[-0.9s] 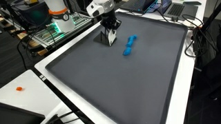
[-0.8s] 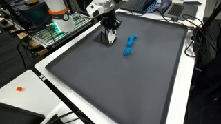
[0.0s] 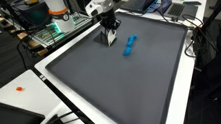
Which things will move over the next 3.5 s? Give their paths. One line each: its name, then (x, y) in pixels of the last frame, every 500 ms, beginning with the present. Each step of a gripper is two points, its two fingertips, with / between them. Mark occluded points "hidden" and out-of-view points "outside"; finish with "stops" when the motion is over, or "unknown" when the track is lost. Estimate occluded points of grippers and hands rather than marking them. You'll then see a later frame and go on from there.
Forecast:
gripper: (113, 33)/(113, 33) (112, 33)/(113, 33) (113, 33)/(113, 33) (113, 33)/(113, 33) (110, 33)/(115, 34) (107, 30)/(118, 32) (103, 25)/(116, 26) (106, 14)/(122, 10)

